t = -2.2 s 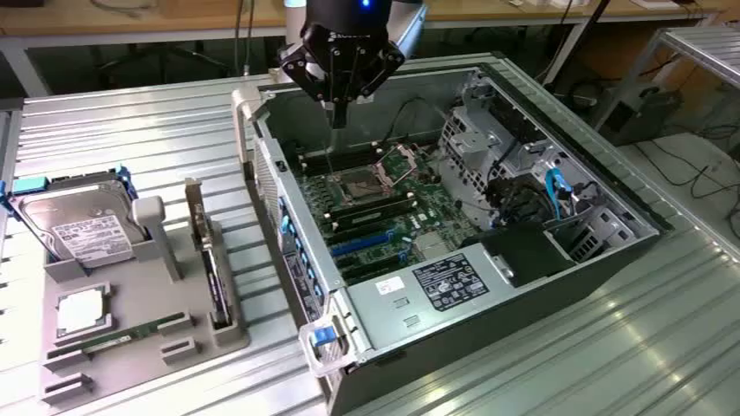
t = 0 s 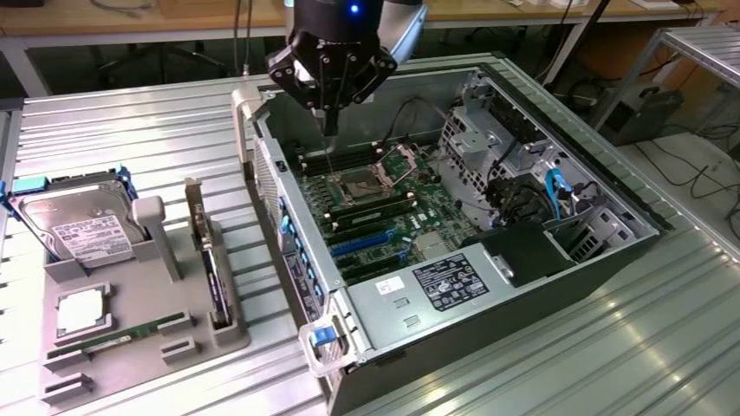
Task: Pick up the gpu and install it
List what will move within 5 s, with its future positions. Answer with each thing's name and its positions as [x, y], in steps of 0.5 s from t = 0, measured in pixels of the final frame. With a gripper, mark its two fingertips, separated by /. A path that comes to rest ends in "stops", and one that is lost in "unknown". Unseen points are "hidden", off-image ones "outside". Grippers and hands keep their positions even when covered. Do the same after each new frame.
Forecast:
gripper: [327, 132]/[326, 132] [309, 138]/[309, 138] [294, 143]/[293, 143] [276, 149]/[276, 149] [260, 156]/[260, 156] [243, 164]/[243, 164] [225, 177]/[224, 177] [210, 189]/[209, 189] [196, 202]/[196, 203] stops

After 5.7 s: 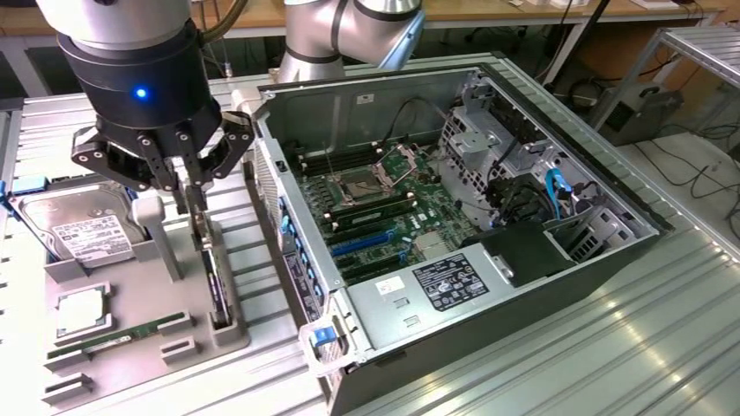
gripper: [195, 206]/[194, 206] [213, 205]/[177, 212] [216, 215]/[181, 222] [218, 223]/[184, 230] [219, 228]/[185, 235] [219, 228]/[185, 235] [219, 228]/[185, 235] [219, 228]/[186, 235] [221, 236]/[188, 243] [222, 242]/[190, 249] [224, 248]/[193, 255]

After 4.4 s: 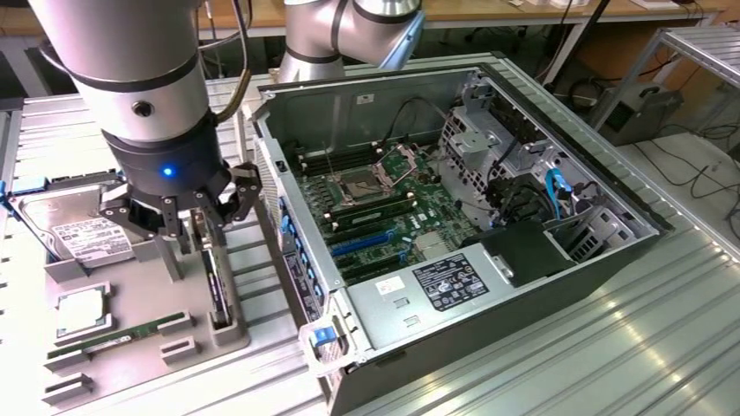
gripper: [222, 240]/[190, 247] [223, 246]/[192, 253] [225, 252]/[194, 259] [226, 256]/[196, 263] [226, 259]/[197, 266] [227, 262]/[198, 268] [226, 264]/[197, 271] [226, 264]/[197, 270] [226, 264]/[197, 270] [222, 265]/[201, 269] [219, 266]/[204, 269]

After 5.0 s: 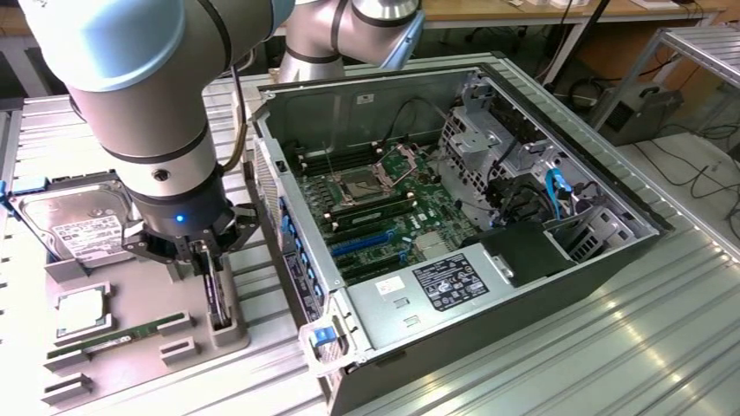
graphics card: [209, 265] [210, 265] [210, 265] [210, 265] [210, 264] [208, 259] [206, 252] [204, 244] [203, 232] [204, 222] [212, 210]
gripper: [219, 266]/[204, 269] [219, 266]/[204, 269] [218, 265]/[204, 269] [219, 265]/[205, 269] [219, 263]/[204, 267] [217, 257]/[202, 261] [215, 249]/[199, 253] [212, 238]/[196, 242] [210, 227]/[194, 230] [212, 214]/[194, 218] [218, 200]/[199, 204]

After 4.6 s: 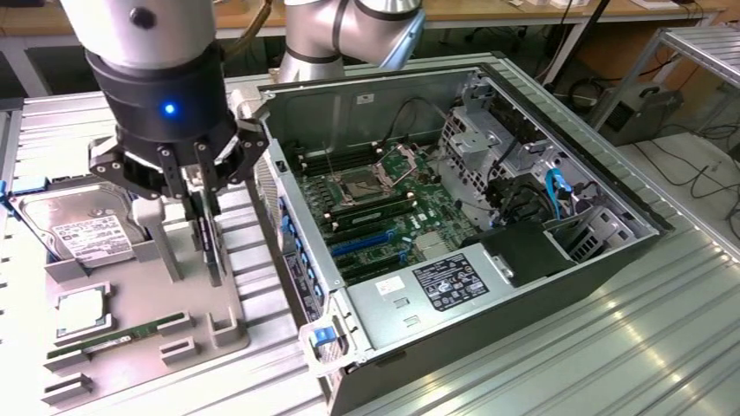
graphics card: [205, 220] [213, 207] [226, 194] [246, 179] [274, 165] [308, 155] [341, 148] [363, 147] [386, 147] [405, 147] [414, 151]
gripper: [213, 212]/[195, 215] [219, 198]/[200, 201] [228, 185]/[209, 189] [247, 169]/[227, 172] [277, 144]/[256, 147] [306, 132]/[286, 134] [342, 127]/[324, 129] [372, 130]/[355, 132] [399, 131]/[385, 133] [416, 132]/[403, 134] [428, 136]/[415, 138]

